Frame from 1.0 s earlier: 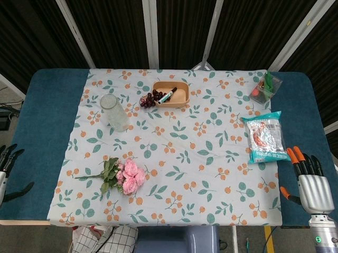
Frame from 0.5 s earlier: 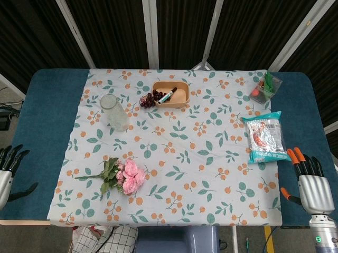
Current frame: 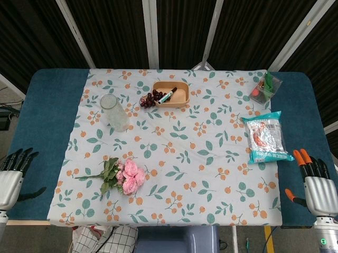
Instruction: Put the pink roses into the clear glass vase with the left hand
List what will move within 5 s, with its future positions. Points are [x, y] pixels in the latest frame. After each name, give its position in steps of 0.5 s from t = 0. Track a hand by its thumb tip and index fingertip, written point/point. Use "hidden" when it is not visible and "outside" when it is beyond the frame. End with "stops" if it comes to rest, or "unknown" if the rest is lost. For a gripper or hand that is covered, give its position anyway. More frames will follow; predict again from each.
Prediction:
pink rose bouquet: [119, 176] [119, 176] [119, 176] [119, 176] [119, 176] [122, 168] [117, 141] [106, 109] [108, 83] [117, 72] [122, 74]
left robot hand: [45, 188]/[38, 152] [83, 187]/[81, 151] [110, 191]/[112, 156] [123, 190]/[126, 158] [126, 185]/[129, 159] [125, 174]/[128, 151] [113, 151]/[120, 119] [100, 119]/[108, 87] [103, 95]/[107, 68] [113, 85]/[115, 61] [119, 86]/[120, 64]
right robot hand: [286, 190]/[295, 151] [287, 191]/[295, 152] [291, 191]/[301, 152] [294, 190]/[305, 151] [295, 190]/[308, 151] [294, 190]/[306, 151] [291, 190]/[302, 152] [290, 189]/[301, 151] [290, 187]/[300, 150] [291, 186]/[302, 149] [293, 185]/[304, 148]

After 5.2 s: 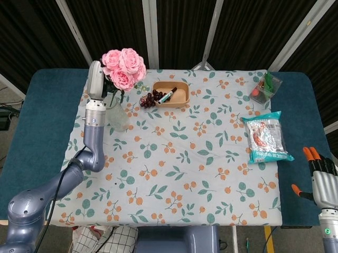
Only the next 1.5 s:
pink rose bouquet: [122, 75] [117, 85] [111, 96] [107, 101]
left robot hand: [118, 86]/[120, 65] [111, 96]/[115, 69] [103, 107]/[113, 73] [97, 112]/[108, 77]

